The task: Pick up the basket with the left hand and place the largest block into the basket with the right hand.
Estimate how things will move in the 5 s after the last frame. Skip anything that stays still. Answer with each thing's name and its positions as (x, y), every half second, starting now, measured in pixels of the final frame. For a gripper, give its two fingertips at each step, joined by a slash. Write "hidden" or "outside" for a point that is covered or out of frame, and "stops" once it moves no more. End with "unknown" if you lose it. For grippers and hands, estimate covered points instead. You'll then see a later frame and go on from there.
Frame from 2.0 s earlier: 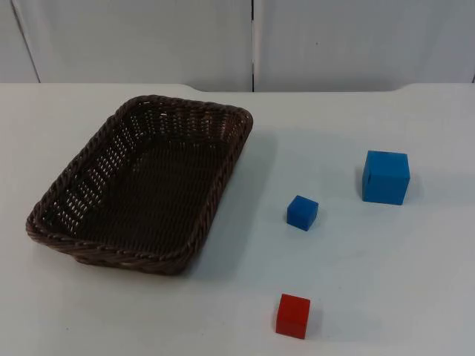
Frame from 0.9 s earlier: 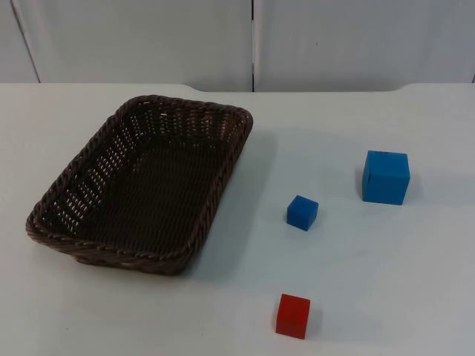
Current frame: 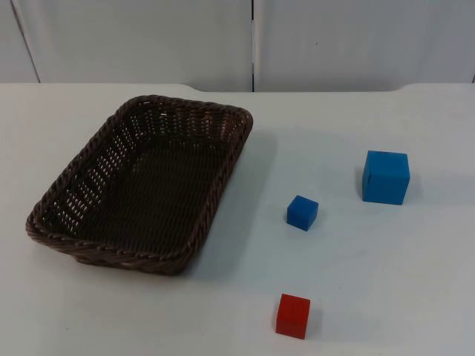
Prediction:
robot's left gripper: outside outside outside outside outside outside outside outside outside/(58, 13) (19, 96)/(86, 93) (38, 133)/(99, 132)

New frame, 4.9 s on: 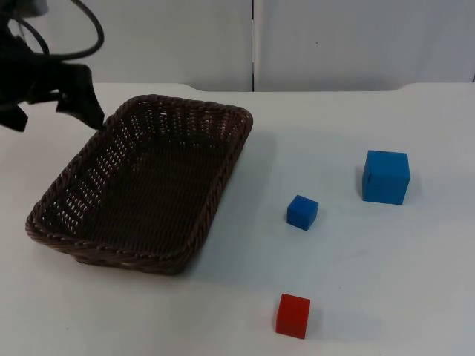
dark brown wicker basket: (144, 185) (144, 185) (144, 185) (144, 185) (148, 181) (150, 139) (148, 116) (135, 132) (116, 175) (114, 180) (108, 196)
robot's left gripper: (34, 125)/(97, 123) (65, 166)/(119, 165) (83, 184)/(132, 183) (90, 188)/(127, 187) (109, 187)/(116, 186) (106, 137)/(113, 135) (105, 121)/(113, 119) (81, 143)/(90, 139) (52, 174)/(63, 171) (52, 176)/(62, 173) (48, 199)/(59, 195)

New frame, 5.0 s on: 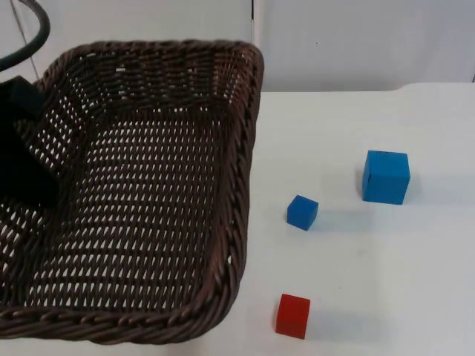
dark brown wicker basket: (108, 197) (125, 216) (124, 218) (124, 222) stops
robot's left gripper: (47, 201)/(58, 197) (67, 205)/(78, 202) (67, 208)/(78, 204) (69, 222)/(80, 219) stops
robot's right gripper: outside outside outside outside outside outside outside (399, 104)/(466, 99) (367, 104)/(432, 106) (360, 154)/(423, 158) (345, 180)/(404, 186)

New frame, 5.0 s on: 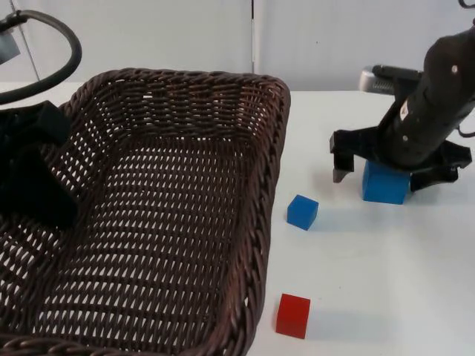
large blue cube: (386, 177) (386, 177) (411, 118) (436, 59) (464, 28) (449, 24) (362, 45) (287, 60) (245, 55) (218, 96) (199, 143)
robot's right gripper: (346, 179)/(404, 186) (344, 175)/(393, 181) (362, 160)/(394, 163) (405, 57)/(443, 57) (456, 7)/outside (429, 15)/(469, 13) (322, 40)/(359, 30) (239, 69)/(279, 52) (208, 21)/(251, 9) (174, 97)/(212, 81) (160, 135)/(212, 110)

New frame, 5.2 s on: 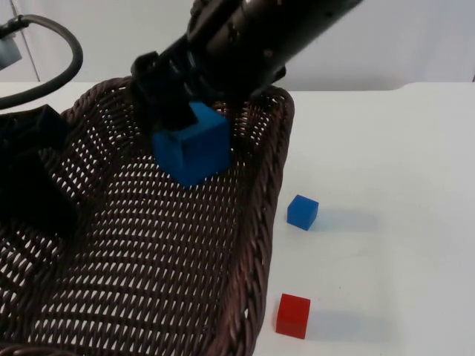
dark brown wicker basket: (127, 233) (127, 232) (128, 235) (132, 242) (133, 235) (133, 229) (131, 221) (130, 230) (152, 199) (166, 191) (167, 193)
large blue cube: (191, 143) (190, 142) (191, 144) (196, 149) (195, 143) (193, 139) (191, 135) (182, 150) (191, 142) (198, 144) (199, 147)
robot's left gripper: (70, 230)/(81, 227) (70, 230)/(81, 227) (70, 239)/(82, 235) (73, 241)/(84, 238) (74, 239)/(85, 235) (74, 226)/(85, 223) (74, 226)/(85, 222) (77, 225)/(87, 222) (108, 207)/(117, 205) (123, 195)/(131, 193) (95, 189)/(152, 176)
robot's right gripper: (155, 118)/(209, 95) (182, 89)/(237, 64) outside outside outside outside outside outside outside outside outside

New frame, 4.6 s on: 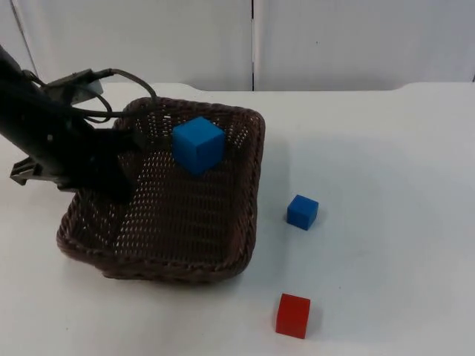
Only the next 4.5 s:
robot's left gripper: (122, 197)/(132, 194) (90, 174)/(149, 163) (80, 115)/(143, 105) (71, 86)/(138, 74) (28, 90)/(105, 83) outside/(34, 9) outside outside outside outside

